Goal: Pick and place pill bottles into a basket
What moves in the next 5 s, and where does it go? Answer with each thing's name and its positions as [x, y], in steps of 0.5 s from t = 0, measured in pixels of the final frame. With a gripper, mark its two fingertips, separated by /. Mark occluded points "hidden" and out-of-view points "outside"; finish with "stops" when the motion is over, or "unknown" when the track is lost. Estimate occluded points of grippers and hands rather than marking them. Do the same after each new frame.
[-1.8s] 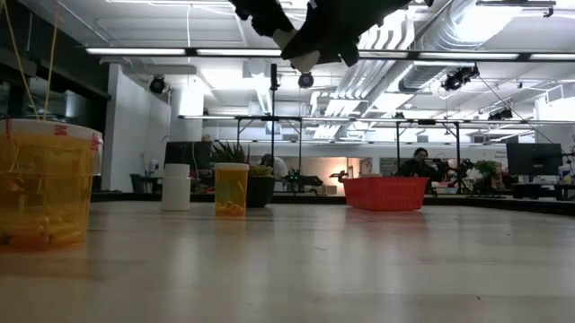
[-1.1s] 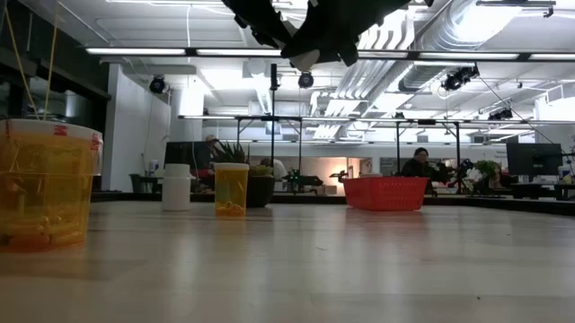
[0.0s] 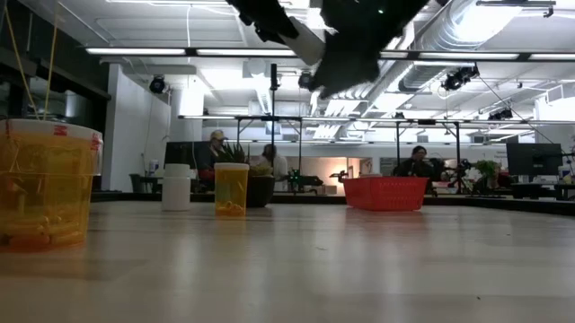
white pill bottle: [302, 41] [305, 40] [340, 72] [349, 76] stops
robot's left gripper: [300, 47]/[296, 36] [303, 47]/[303, 34] [334, 80]/[341, 68] [345, 83]/[353, 72] stops
robot's right gripper: [312, 91]/[323, 99] [384, 64]/[395, 71] [419, 23]/[425, 37] [395, 48]/[400, 61] [368, 65]/[368, 77] [354, 80]/[351, 88] [351, 79]/[349, 85] [351, 80]/[349, 85] [352, 80]/[350, 86] [350, 91]/[348, 96] [347, 88]/[345, 93]

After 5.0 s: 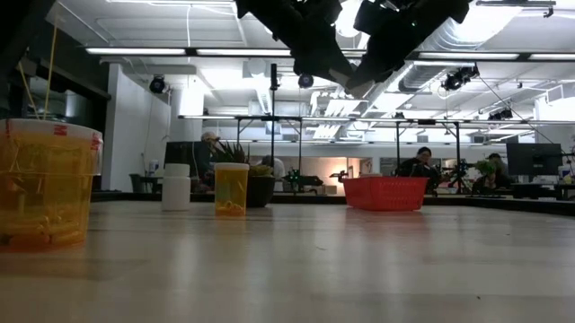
white pill bottle: [350, 75] [356, 89] [362, 103] [385, 121] [384, 135] [382, 136] [380, 133] [380, 133] [379, 129] [378, 127] [372, 127]
robot's left gripper: [345, 82]/[351, 73] [340, 85]/[349, 74] [311, 69]/[321, 53] [315, 54]/[325, 37] [347, 100]/[359, 88] [361, 117]/[376, 106] [361, 120]/[378, 108] [368, 126]/[385, 112] [371, 130]/[385, 117] [374, 131]/[387, 121] [376, 129]/[387, 119]
robot's right gripper: [347, 88]/[345, 93] [346, 92]/[347, 95] [353, 111]/[357, 116] [372, 127]/[378, 133] [371, 142]/[377, 146] [371, 145]/[375, 148] [369, 141]/[373, 145] [368, 140]/[372, 144] [366, 132]/[370, 137] stops

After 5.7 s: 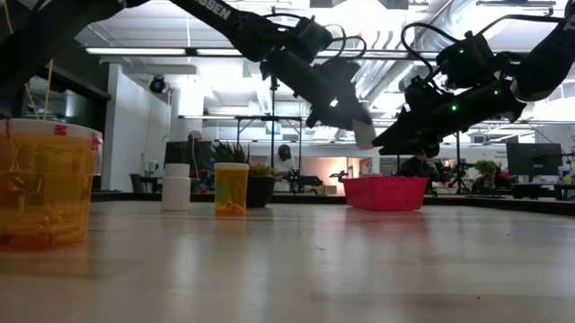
white pill bottle: [362, 127] [359, 128] [364, 121] [371, 117] [378, 114] [377, 112] [376, 110] [373, 111] [369, 115] [366, 119] [371, 112]
robot's left gripper: [361, 131]/[372, 122] [352, 133]/[362, 126] [363, 120]/[375, 115] [371, 112]/[384, 107] [378, 110]/[391, 104] [376, 108]/[389, 102] [373, 107]/[387, 102] [370, 108]/[384, 105] [368, 108]/[382, 106] [365, 118]/[378, 115] [372, 108]/[384, 101]
robot's right gripper: [372, 145]/[378, 153] [375, 107]/[381, 119] [373, 96]/[379, 106] [373, 97]/[379, 105] [373, 97]/[377, 106] [373, 92]/[380, 107] [379, 90]/[385, 115] [378, 96]/[388, 133] [378, 77]/[383, 115] [378, 85]/[383, 105] [380, 108]/[384, 119]

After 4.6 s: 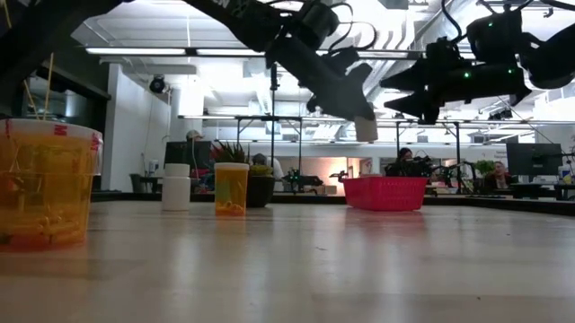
white pill bottle: [365, 120] [373, 110] [378, 104] [380, 102] [382, 101] [381, 107] [378, 121] [375, 135] [375, 147] [375, 156] [374, 155]
robot's left gripper: [362, 120]/[374, 116] [372, 107]/[384, 101] [375, 103]/[388, 95] [376, 103]/[389, 94] [378, 101]/[391, 91] [378, 101]/[391, 91] [371, 106]/[390, 91] [353, 112]/[372, 99] [337, 121]/[356, 109] [338, 118]/[356, 107] [346, 125]/[364, 112]
robot's right gripper: [379, 86]/[382, 105] [380, 110]/[384, 119] [376, 106]/[383, 113] [375, 106]/[383, 111] [372, 108]/[380, 112] [374, 109]/[379, 112] [379, 123]/[385, 125] [369, 142]/[375, 146] [366, 159]/[371, 161] [369, 166]/[374, 167] [368, 165]/[372, 165]

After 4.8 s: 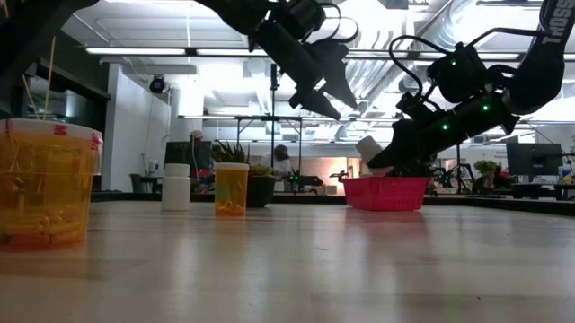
white pill bottle: [375, 156] [373, 154] [373, 154] [372, 155] [372, 155] [372, 155] [372, 156] [372, 158] [374, 142] [376, 129] [373, 135]
robot's left gripper: [340, 119]/[357, 106] [347, 136]/[364, 127] [355, 143]/[370, 130] [362, 154]/[376, 139] [364, 155]/[378, 140] [367, 153]/[378, 142] [369, 152]/[378, 142] [368, 152]/[377, 143] [372, 135]/[381, 126] [375, 123]/[384, 113] [370, 130]/[379, 122]
robot's right gripper: [369, 166]/[374, 167] [368, 164]/[372, 165] [367, 164]/[371, 165] [367, 164]/[371, 165] [367, 164]/[370, 165] [367, 164]/[371, 165] [366, 163]/[371, 164] [366, 164]/[373, 165] [374, 167]/[381, 166] [383, 152]/[390, 151] [415, 144]/[425, 142]

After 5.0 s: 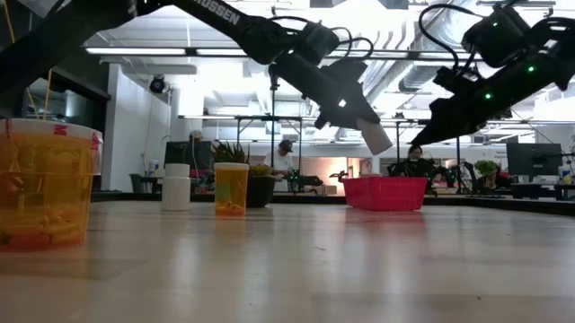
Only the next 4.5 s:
white pill bottle: [373, 134] [374, 156] [372, 168] [373, 173] [373, 178] [374, 183] stops
robot's left gripper: [370, 129]/[380, 120] [371, 145]/[382, 140] [369, 164]/[380, 159] [369, 167]/[382, 163] [368, 168]/[383, 163] [367, 168]/[384, 162] [366, 143]/[383, 127] [354, 80]/[368, 61] [279, 59]/[290, 48] [267, 58]/[276, 50]
robot's right gripper: [412, 145]/[422, 143] [423, 136]/[436, 133] [426, 140]/[439, 137] [426, 140]/[439, 137] [426, 140]/[439, 137] [426, 140]/[439, 138] stops

